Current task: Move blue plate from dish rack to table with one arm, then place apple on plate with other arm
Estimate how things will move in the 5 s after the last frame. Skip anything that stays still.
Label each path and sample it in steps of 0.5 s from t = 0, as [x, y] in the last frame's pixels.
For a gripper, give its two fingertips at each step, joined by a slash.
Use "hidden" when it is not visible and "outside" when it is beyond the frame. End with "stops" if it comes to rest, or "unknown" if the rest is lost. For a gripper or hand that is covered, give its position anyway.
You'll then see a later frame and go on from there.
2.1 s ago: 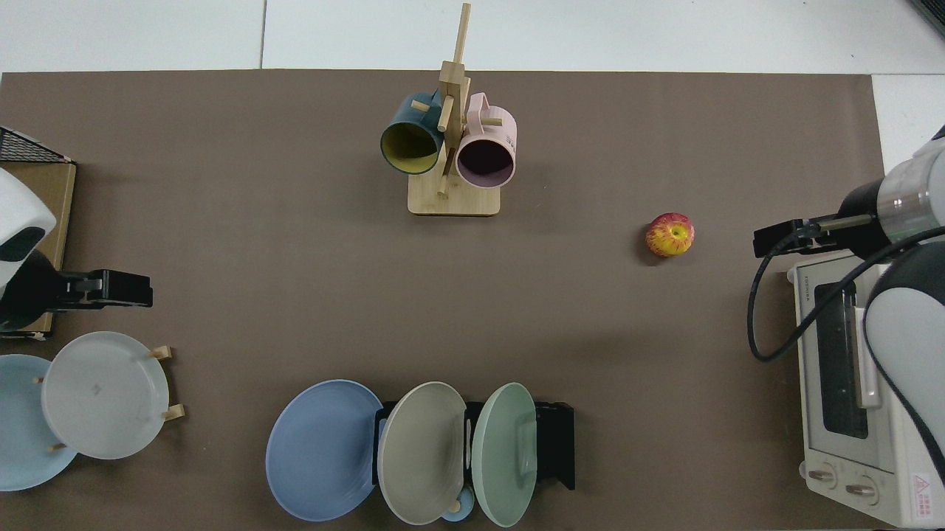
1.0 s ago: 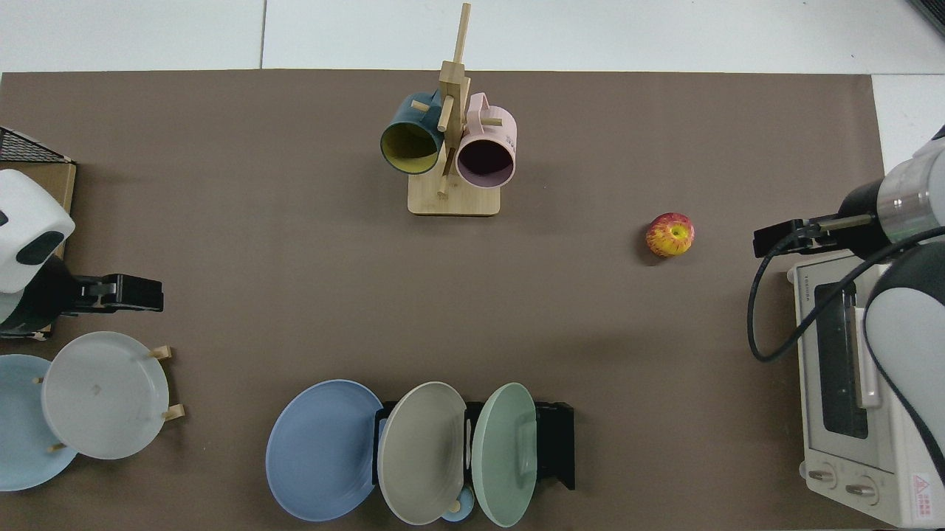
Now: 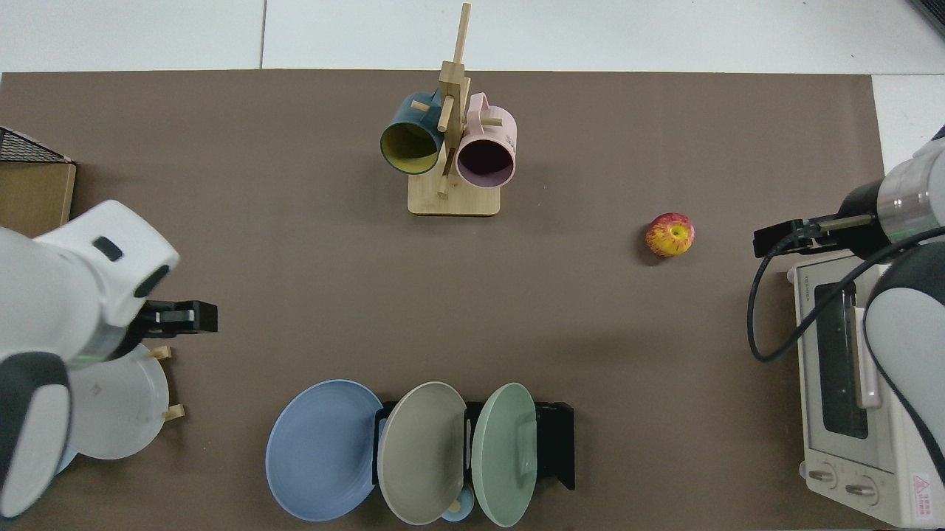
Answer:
blue plate: [323, 450] [323, 450] [323, 450] [323, 450] [325, 448] [321, 438] [251, 397] [261, 311] [377, 285] [444, 301] [463, 311]
red-yellow apple: [669, 235] [669, 235] [669, 235] [669, 235] [669, 235] [669, 235] hidden hidden [694, 227] [735, 231] [736, 234]
robot's left gripper: [194, 321]/[116, 326] [280, 408]/[207, 412] [300, 412]/[236, 418] [306, 420]/[247, 425] [290, 440]/[255, 444] [274, 438]/[268, 438] [194, 395]/[186, 395] [173, 305]/[166, 305] [317, 280]/[312, 281] [401, 303]/[396, 304] [413, 313]/[409, 314]
robot's right gripper: [832, 242]/[759, 249] [832, 242]/[759, 249] [825, 233]/[752, 238] [764, 214]/[702, 217] [721, 212]/[667, 215] [697, 223]/[647, 226] [684, 235]/[641, 239] [682, 235]/[643, 238] [707, 221]/[665, 224] [758, 227]/[708, 230] [755, 230]/[705, 232]

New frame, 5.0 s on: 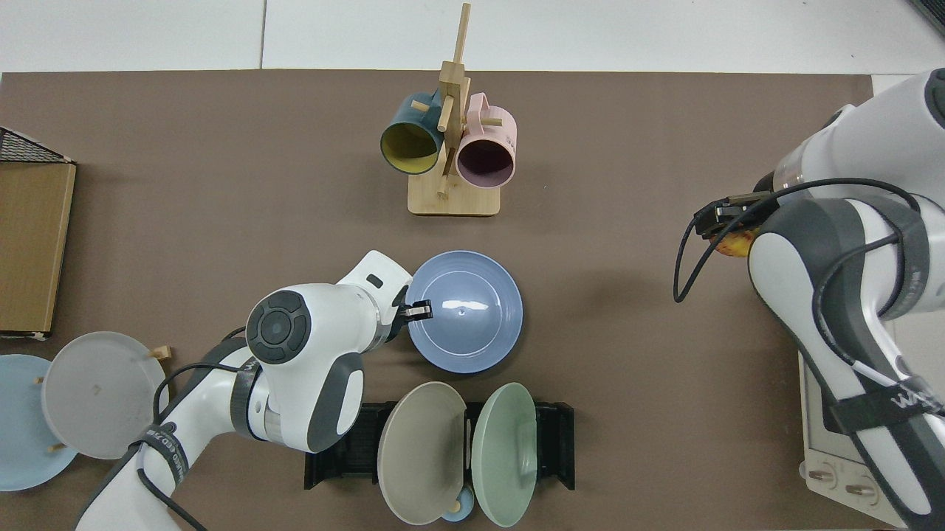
red-yellow apple: [735, 235] [734, 236] [721, 237] [659, 253] [565, 289] hidden hidden hidden [478, 278] [475, 273] [470, 271]
robot's left gripper: [414, 313]/[409, 313] [417, 308]/[405, 311] [408, 302]/[357, 310] [267, 286]/[198, 299] [186, 272]/[109, 287] [142, 273]/[59, 284] stops
robot's right gripper: [755, 230]/[705, 233] [754, 231]/[704, 234] [747, 231]/[697, 235] [685, 245]/[635, 247] [574, 291]/[524, 287] [500, 312]/[456, 304] [488, 319]/[447, 311] [498, 312]/[447, 302] [541, 274]/[482, 266] [702, 211]/[638, 214] [812, 202]/[743, 203]

